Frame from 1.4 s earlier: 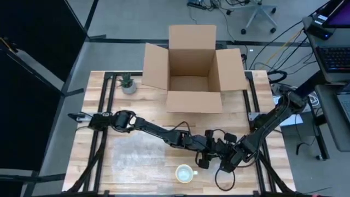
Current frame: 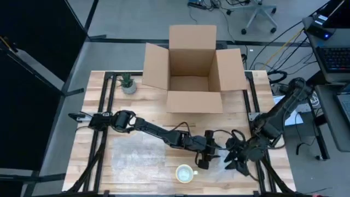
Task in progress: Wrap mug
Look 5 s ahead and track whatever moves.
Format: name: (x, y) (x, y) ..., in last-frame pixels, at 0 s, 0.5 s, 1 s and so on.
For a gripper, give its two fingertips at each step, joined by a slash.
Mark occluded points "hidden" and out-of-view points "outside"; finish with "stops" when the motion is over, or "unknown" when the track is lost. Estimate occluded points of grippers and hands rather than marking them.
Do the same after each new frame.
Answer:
left gripper: (222, 148)/(220, 156) (222, 148)/(221, 157) (222, 148)/(221, 157) (222, 148)/(221, 157) (221, 147)/(221, 157) (222, 147)/(221, 156) (222, 146)/(221, 156) (223, 145)/(222, 155) (225, 143)/(224, 152) (225, 141)/(224, 150) (221, 141)/(220, 150)
right gripper: (224, 161)/(225, 168) (226, 160)/(226, 168) (227, 160)/(227, 169) (226, 157)/(226, 167) (221, 155)/(221, 163) (218, 155)/(217, 159) (218, 155)/(217, 158) (218, 156)/(217, 158) (220, 158)/(220, 160) (219, 155)/(219, 158) (219, 155)/(218, 157)

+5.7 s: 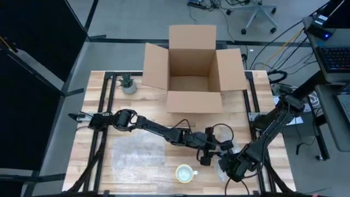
right gripper: (218, 154)/(217, 156) (217, 150)/(215, 154) (222, 151)/(223, 161) (221, 156)/(224, 166) (220, 151)/(224, 165) (219, 149)/(220, 159) (218, 147)/(217, 153) (222, 143)/(222, 148) (227, 139)/(227, 143) (227, 139)/(226, 142) (223, 142)/(222, 145)

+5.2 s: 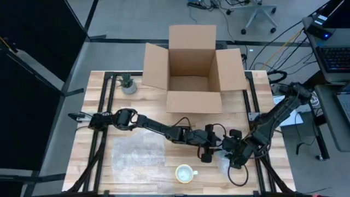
right gripper: (221, 143)/(221, 147) (221, 143)/(221, 147) (221, 142)/(221, 147) (223, 142)/(227, 155) (224, 146)/(227, 161) (218, 151)/(221, 163) (220, 149)/(223, 161) (221, 148)/(225, 161) (215, 151)/(220, 163) (215, 152)/(219, 162) (216, 154)/(219, 162)

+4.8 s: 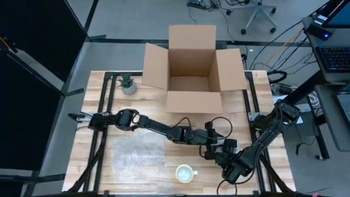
patterned mug: (225, 153) (227, 154) (228, 154) (228, 154) (224, 155) (218, 148) (210, 113) (202, 77) (197, 60) (196, 70) hidden
bubble wrap sheet: (226, 153) (227, 153) (228, 154) (228, 154) (223, 154) (217, 147) (210, 111) (202, 75) (197, 58) (196, 69) hidden
left gripper: (224, 136)/(225, 144) (222, 136)/(222, 144) (220, 135)/(220, 144) (216, 135)/(216, 144) (205, 133)/(205, 143) (194, 129)/(194, 140) (184, 116)/(185, 127) (174, 103)/(176, 114) (168, 96)/(170, 107) stops
right gripper: (214, 153)/(218, 161) (218, 155)/(221, 163) (222, 158)/(225, 164) (224, 159)/(227, 166) (223, 159)/(223, 166) (220, 152)/(218, 159) (211, 116)/(209, 122) (201, 80)/(199, 86) (194, 62)/(192, 68) (189, 71)/(188, 78) (185, 73)/(184, 82)

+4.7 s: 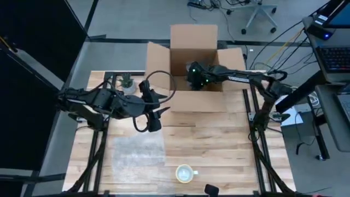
patterned mug: (196, 74) hidden hidden (199, 80) stops
left gripper: (168, 97)/(170, 107) (169, 97)/(172, 107) (169, 96)/(171, 107) (168, 98)/(170, 108) (162, 105)/(165, 114) (153, 133)/(156, 139) (152, 160)/(154, 165) (156, 162)/(158, 166) (158, 158)/(160, 162) (159, 155)/(161, 159) (159, 151)/(161, 153)
right gripper: (188, 75)/(186, 82) (184, 71)/(183, 82) (185, 69)/(184, 82) (192, 68)/(191, 80) (208, 78)/(205, 88) (217, 113)/(221, 125) (208, 144)/(213, 157) (202, 148)/(203, 161) (195, 144)/(193, 156) (188, 140)/(185, 152) (188, 139)/(185, 151)

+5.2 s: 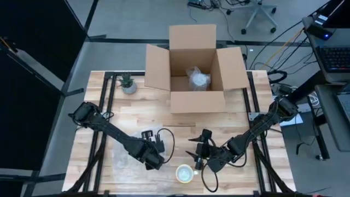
bubble wrap sheet: (138, 149) (138, 148) (138, 149) (138, 149) (138, 149) (138, 149) (139, 149) (139, 149) (137, 139) (134, 130) (133, 124)
left gripper: (160, 148)/(161, 150) (154, 142)/(156, 144) (151, 132)/(153, 134) (150, 132)/(154, 135) (146, 143)/(150, 148) (147, 156)/(151, 161) (152, 162)/(155, 168) (159, 160)/(161, 164) (156, 147)/(158, 150) (153, 133)/(155, 135) (151, 124)/(153, 126)

